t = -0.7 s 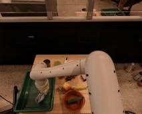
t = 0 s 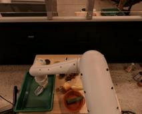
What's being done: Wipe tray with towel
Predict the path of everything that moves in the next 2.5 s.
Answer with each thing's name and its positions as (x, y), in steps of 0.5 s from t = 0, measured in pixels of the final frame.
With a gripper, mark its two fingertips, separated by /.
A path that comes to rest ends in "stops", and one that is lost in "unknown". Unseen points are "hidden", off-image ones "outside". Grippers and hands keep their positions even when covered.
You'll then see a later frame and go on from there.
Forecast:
grey towel: (39, 91) (30, 96) (31, 100) (37, 99) (39, 94) (36, 93)
robot's right gripper: (43, 89)/(42, 88) (33, 93)/(32, 92) (33, 98)/(32, 98) (41, 97)/(40, 97) (43, 91)/(42, 91) (38, 90)/(37, 90)

